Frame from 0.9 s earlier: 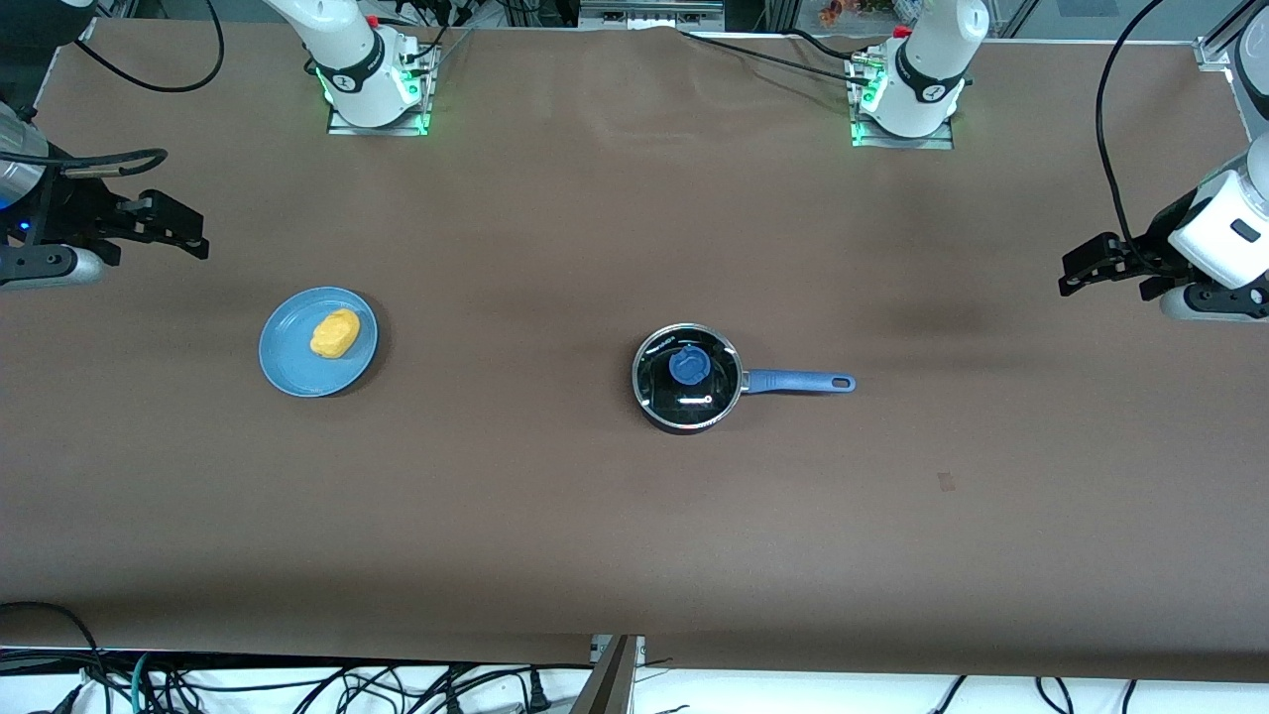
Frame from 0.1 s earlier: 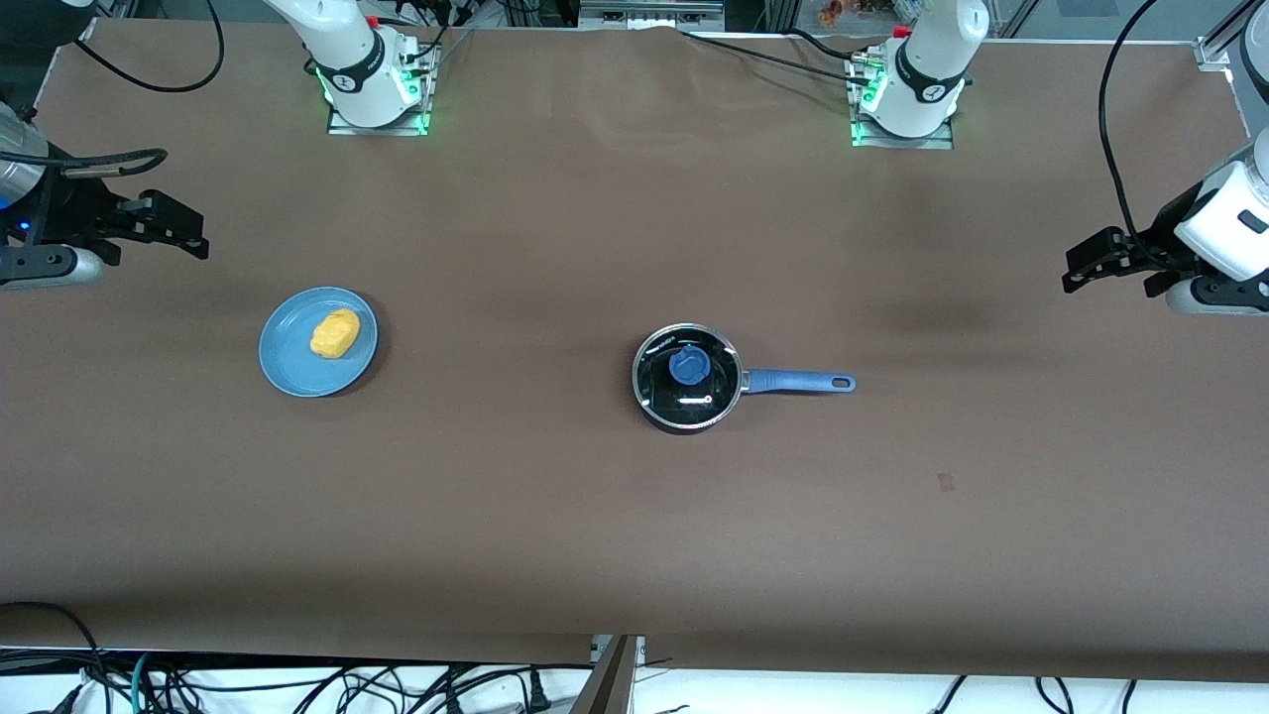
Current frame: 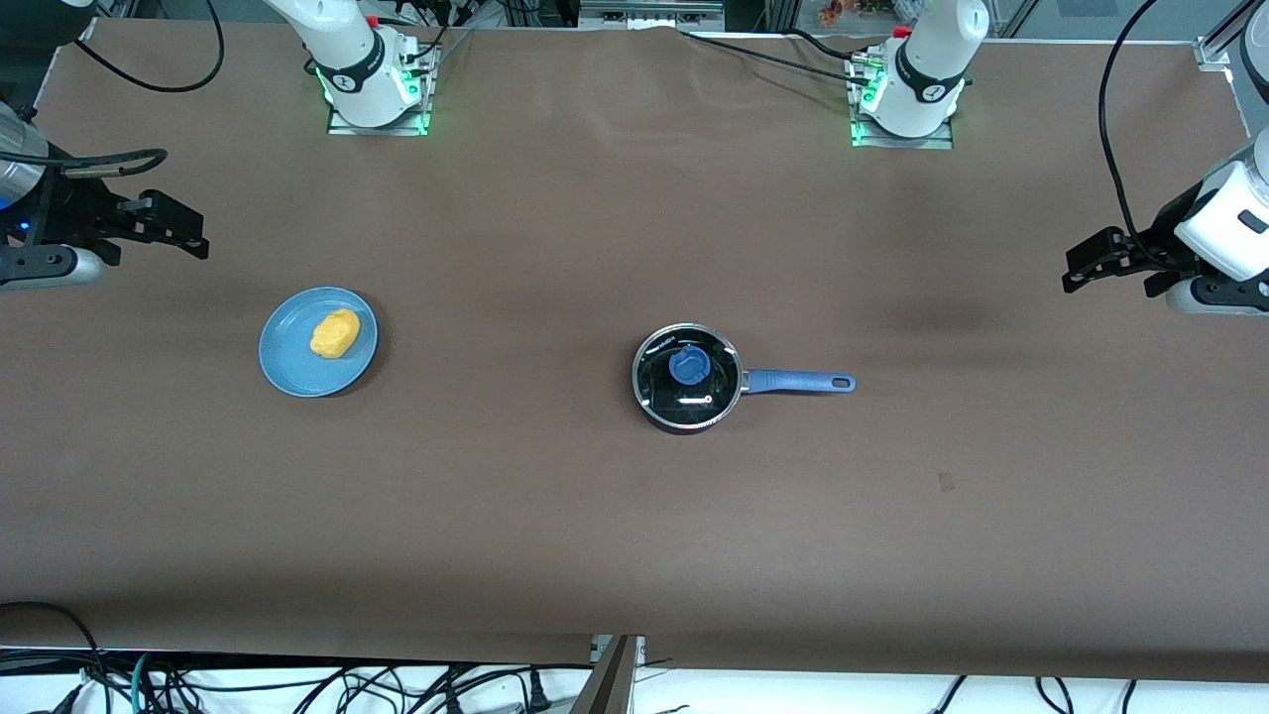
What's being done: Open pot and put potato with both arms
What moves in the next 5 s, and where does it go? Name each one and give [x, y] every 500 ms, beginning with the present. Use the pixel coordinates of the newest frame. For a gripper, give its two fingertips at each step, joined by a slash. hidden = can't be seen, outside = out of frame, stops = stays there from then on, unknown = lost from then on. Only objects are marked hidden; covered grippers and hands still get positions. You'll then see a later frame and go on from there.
robot's left gripper: [1067, 286]/[1143, 288] [1061, 277]/[1134, 275] [1070, 278]/[1143, 274] [1060, 278]/[1132, 275] [925, 306]/[993, 295] [747, 312]/[811, 301] [667, 347]/[726, 341] [661, 372]/[718, 365] [647, 369]/[702, 363] [657, 379]/[712, 374] [656, 378]/[711, 374]
robot's right gripper: [122, 258]/[203, 252] [122, 258]/[203, 252] [124, 258]/[204, 252] [179, 318]/[252, 310] [253, 369]/[317, 360] [297, 373]/[353, 379] [298, 346]/[349, 362] [311, 330]/[357, 347] [320, 330]/[356, 343] [321, 335]/[349, 346] [315, 348]/[347, 357]

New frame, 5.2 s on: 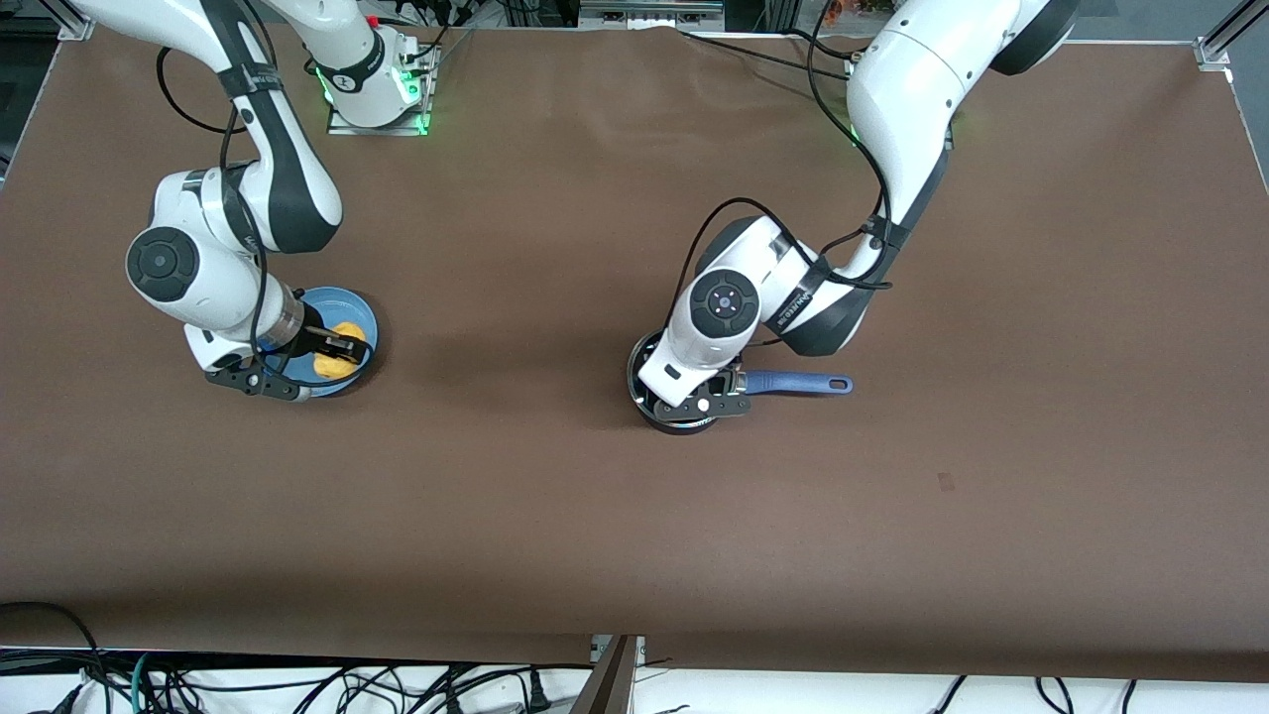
yellow potato: [339, 351] [357, 357] [401, 367] [486, 364] [573, 362] [660, 359] [677, 362] [683, 375] stops
glass lid with blue knob: [682, 375] [682, 375] [684, 375] [774, 369] [867, 362] [960, 356] [949, 359] [943, 373] [948, 385] stops
robot's left gripper: [654, 372]/[707, 369] [657, 367]/[703, 364] [670, 368]/[697, 366] [711, 369]/[738, 367] [851, 372]/[881, 375] [954, 346]/[983, 352] [940, 348]/[965, 354] [933, 369]/[962, 375] [957, 375]/[1013, 385] [1030, 335]/[1104, 346] [1077, 299]/[1161, 310]
robot's right gripper: [322, 351]/[355, 359] [345, 356]/[379, 362] [383, 361]/[418, 367] [450, 368]/[483, 378] [560, 352]/[592, 364] [646, 357]/[678, 365] [663, 360]/[694, 366] [640, 368]/[693, 379] [535, 387]/[597, 389] [334, 370]/[404, 368] [197, 305]/[275, 303]

